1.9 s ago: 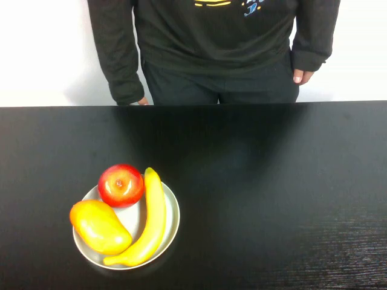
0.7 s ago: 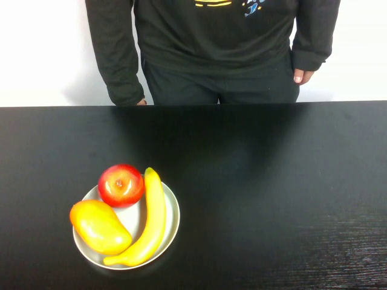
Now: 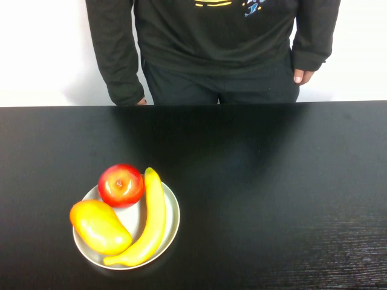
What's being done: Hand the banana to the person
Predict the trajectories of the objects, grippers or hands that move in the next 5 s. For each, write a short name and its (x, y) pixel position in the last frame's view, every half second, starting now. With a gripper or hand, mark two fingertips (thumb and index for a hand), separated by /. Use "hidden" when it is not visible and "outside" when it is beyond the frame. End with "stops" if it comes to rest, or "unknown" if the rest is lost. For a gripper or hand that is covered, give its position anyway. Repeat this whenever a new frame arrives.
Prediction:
yellow banana: (150, 226) (150, 226) (150, 226) (150, 226) (150, 226) (150, 226) (148, 225) (148, 226) (145, 224) (140, 222) (109, 222)
yellow-orange mango: (100, 227) (100, 227) (100, 227) (100, 227) (100, 227) (100, 227) (99, 226) (97, 227) (88, 216) stops
hand on the left: (143, 105)/(138, 116) (142, 106)/(137, 117) (144, 105)/(139, 115) (145, 105)/(140, 115) (146, 105)/(140, 115) (146, 105)/(140, 115) (146, 105)/(141, 115) (146, 105)/(141, 115) (146, 104)/(141, 114) (149, 91)/(141, 104) (167, 120)/(192, 147)
robot's left gripper: outside outside (39, 216)/(39, 216) (149, 223)/(149, 223) (141, 222)/(167, 233) (144, 220)/(171, 232) (139, 222)/(165, 232) (142, 224)/(165, 234) (145, 228)/(159, 234) (139, 227)/(155, 233) (107, 222)/(125, 231)

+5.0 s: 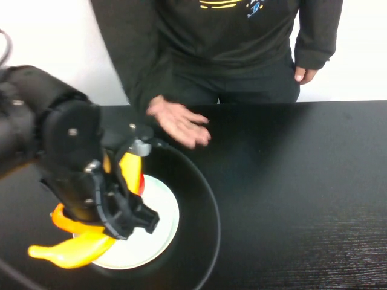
yellow banana: (109, 222) (74, 204) (79, 155) (151, 125) (198, 109) (206, 123) (201, 127) (199, 126) (197, 125) (195, 124) (195, 123)
hand on the left: (167, 120)/(192, 147) (137, 126)/(206, 184) (135, 122)/(202, 179) (132, 116)/(195, 177) (138, 104)/(193, 174) (159, 108)/(187, 163) (166, 128)/(186, 161) (170, 129)/(184, 155) (175, 131)/(182, 149) (180, 132)/(180, 144) (180, 131)/(180, 143)
hand on the right: (298, 80)/(301, 83) (300, 69)/(302, 75) (299, 71)/(302, 77) stops
robot's left gripper: (107, 222)/(125, 231) (75, 204)/(95, 214) (82, 154)/(102, 166) (147, 125)/(161, 139) (196, 113)/(206, 127) (203, 129)/(211, 142) (196, 120)/(216, 144) (182, 76)/(191, 83) (108, 103)/(108, 103) (38, 223)/(38, 223) (49, 213)/(49, 213)

